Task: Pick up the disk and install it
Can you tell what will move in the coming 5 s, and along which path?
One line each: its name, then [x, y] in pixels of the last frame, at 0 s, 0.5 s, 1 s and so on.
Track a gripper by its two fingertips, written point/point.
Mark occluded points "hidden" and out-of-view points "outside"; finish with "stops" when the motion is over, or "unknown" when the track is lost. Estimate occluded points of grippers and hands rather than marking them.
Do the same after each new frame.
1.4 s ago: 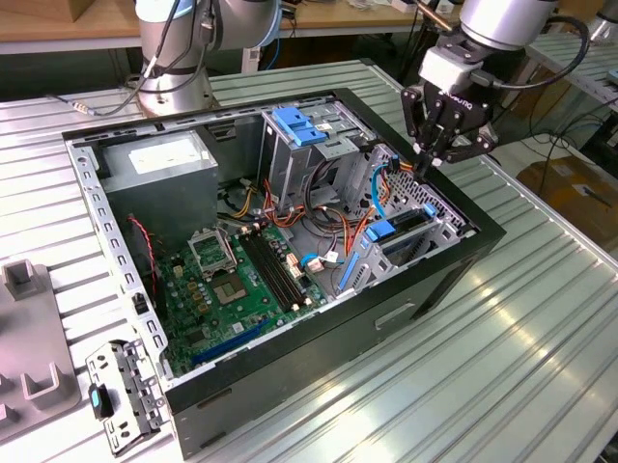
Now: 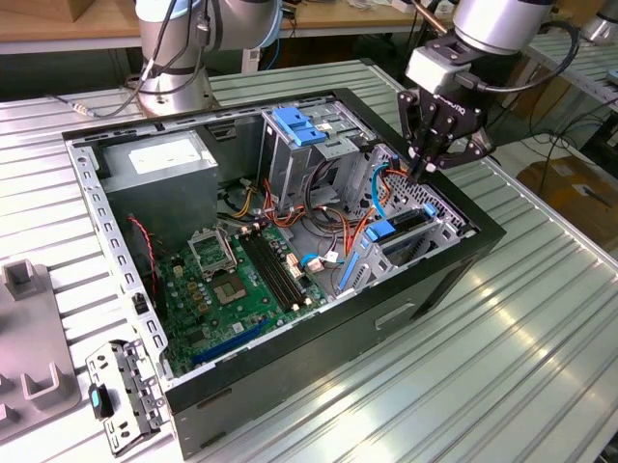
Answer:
multicolored SATA power cable: [386, 183] [387, 185] [387, 187] [388, 188] [388, 190] [388, 192] [389, 193] stops
gripper: [416, 172]/[420, 175] [423, 182]/[427, 185] [417, 188]/[421, 192] [417, 188]/[421, 192] [417, 188]/[421, 192] [417, 188]/[421, 192] [418, 191]/[422, 195] [417, 197]/[420, 201] [416, 201]/[419, 205] stops

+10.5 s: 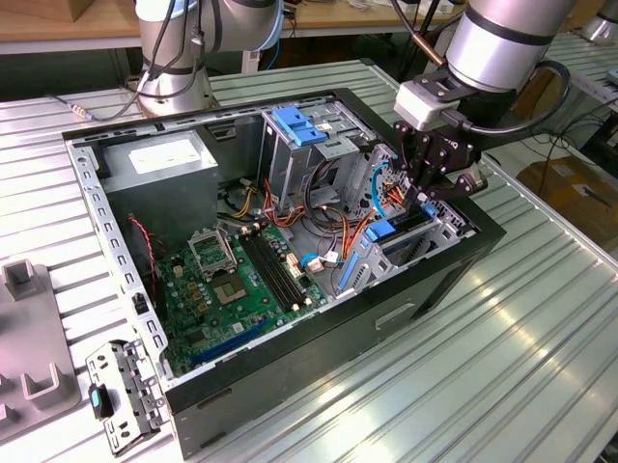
gripper: [413, 204]/[413, 204] [412, 204]/[412, 204] [418, 193]/[418, 194] [423, 180]/[424, 180] [421, 172]/[421, 173] [413, 166]/[413, 166] [405, 159]/[405, 159] [396, 151]/[397, 151] [390, 145]/[390, 145] stops

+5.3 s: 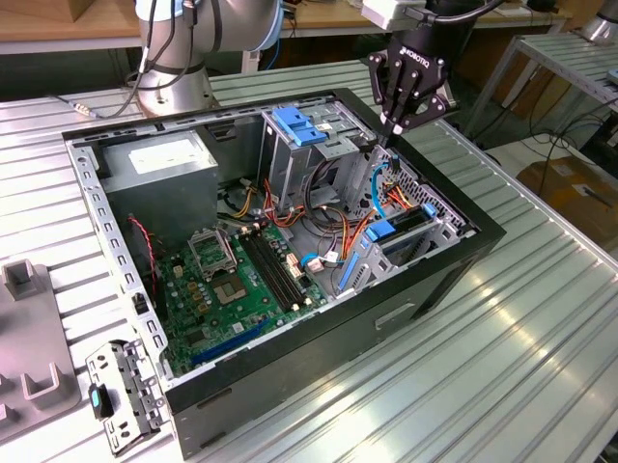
gripper: [388, 143]/[389, 144] [389, 144]/[389, 144] [392, 146]/[393, 147] [401, 151]/[402, 151] [404, 155]/[404, 155] stops

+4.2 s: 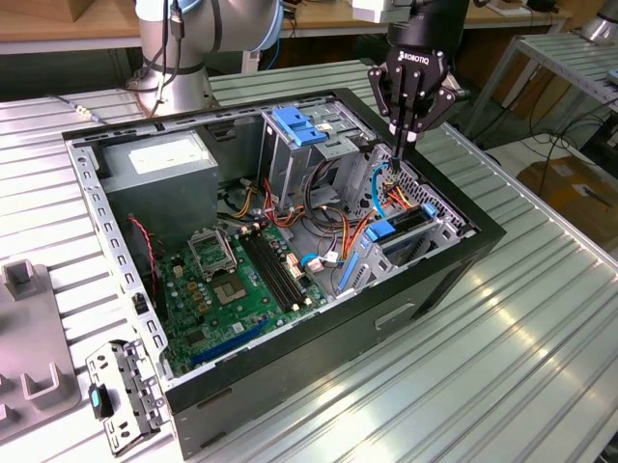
gripper: [402, 155]/[407, 157] [402, 155]/[407, 157] [402, 155]/[407, 157] [398, 157]/[403, 159] [396, 158]/[400, 160] [396, 158]/[400, 160] [397, 156]/[401, 158] [396, 155]/[401, 157] [392, 152]/[401, 156] [393, 148]/[402, 152] [389, 152]/[397, 156]

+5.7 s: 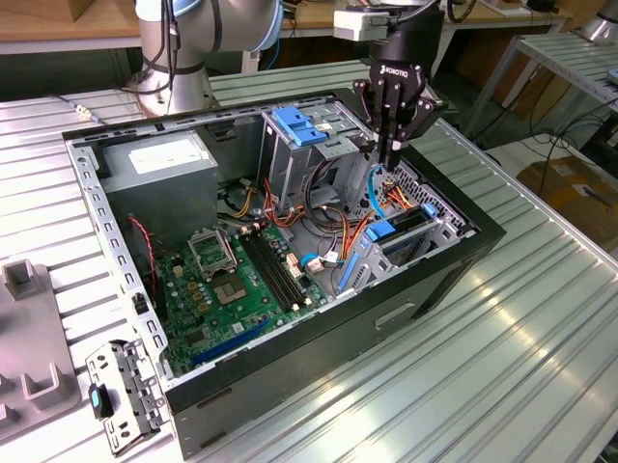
gripper: [385, 160]/[394, 164] [387, 163]/[391, 165] [390, 166]/[393, 167] [394, 180]/[397, 182] [384, 180]/[387, 182] [381, 180]/[384, 182] [381, 182]/[385, 185] stops

